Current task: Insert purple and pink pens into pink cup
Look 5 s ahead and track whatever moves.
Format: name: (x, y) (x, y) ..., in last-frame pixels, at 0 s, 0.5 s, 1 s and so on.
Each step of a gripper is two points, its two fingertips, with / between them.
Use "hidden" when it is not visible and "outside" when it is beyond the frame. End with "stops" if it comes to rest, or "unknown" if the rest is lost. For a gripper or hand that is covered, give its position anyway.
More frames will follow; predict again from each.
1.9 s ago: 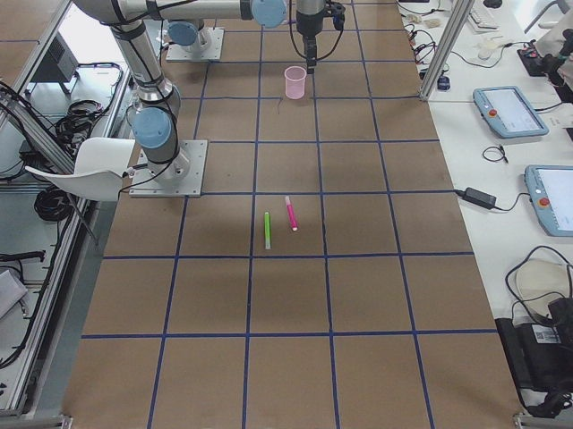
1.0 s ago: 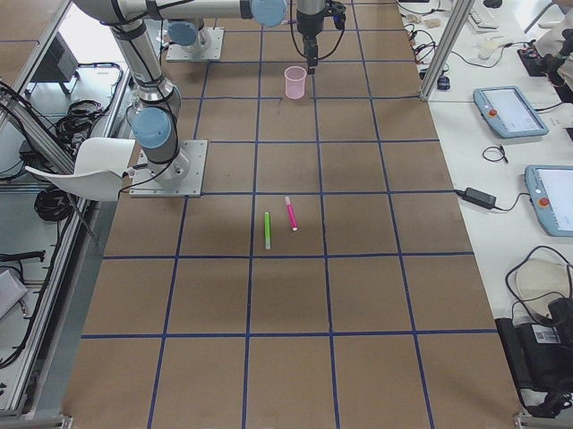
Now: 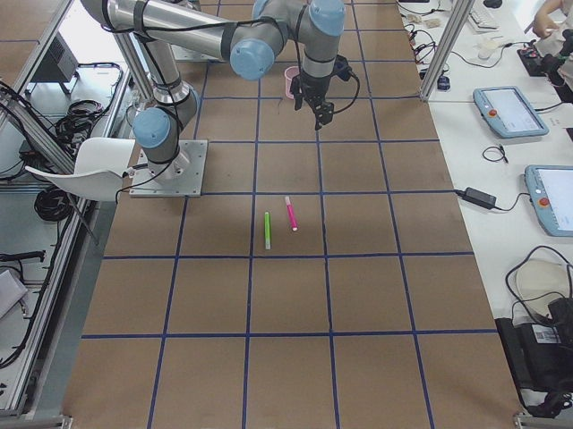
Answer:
pink pen: (291, 213) (291, 213) (291, 213) (291, 213) (291, 213) hidden hidden hidden hidden (295, 212) (299, 180)
robot's left gripper: outside outside outside outside outside outside/(305, 0) (299, 0)/(305, 10) (299, 9)/(305, 18) (301, 14)/(306, 23) (301, 19)/(304, 24) (301, 22)/(303, 25)
robot's right gripper: (298, 111)/(317, 130) (286, 168)/(311, 183) (285, 201)/(311, 208) (281, 212)/(308, 214) (279, 218)/(304, 214) (277, 218)/(301, 213) (278, 220)/(301, 214) (282, 220)/(299, 216) (287, 220)/(294, 218) (293, 213)/(299, 212) (299, 174)/(304, 174)

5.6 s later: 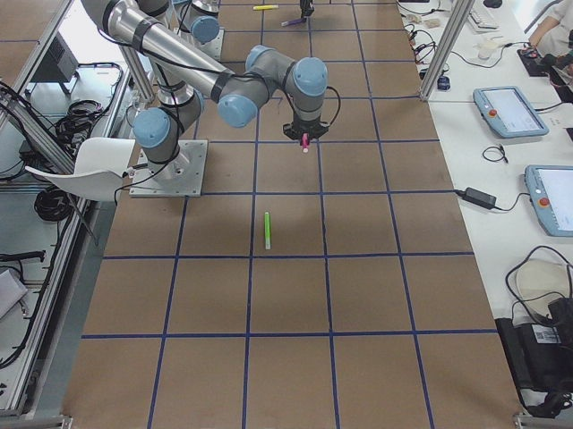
pink pen: (305, 140) (301, 111) (297, 81) (296, 77) (295, 79) stops
robot's left gripper: (301, 22)/(302, 23) (309, 11)/(310, 13) (318, 5)/(319, 7) (319, 6)/(320, 8) (318, 6)/(320, 8) (320, 5)/(321, 7) (332, 1)/(333, 3) (341, 16)/(342, 18) (333, 40)/(334, 42) (323, 52)/(324, 54) (318, 55)/(319, 57)
robot's right gripper: (300, 120)/(306, 120) (297, 84)/(302, 84) (297, 68)/(301, 69) (295, 70)/(299, 70) (292, 76)/(296, 76) (295, 69)/(314, 69) (308, 57)/(331, 62) (305, 52)/(324, 65) (308, 50)/(315, 68) stops

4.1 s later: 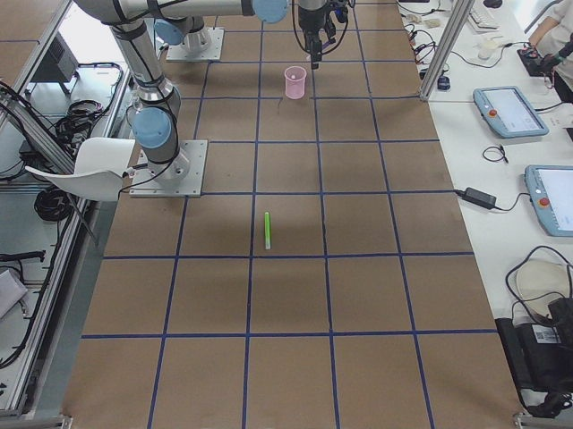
robot's left gripper: (330, 44)/(332, 46) (321, 53)/(323, 55) (317, 56)/(319, 58) (313, 62)/(314, 64) (310, 62)/(312, 66) (308, 56)/(313, 68) (317, 38)/(323, 50) (321, 3)/(324, 15) outside outside outside

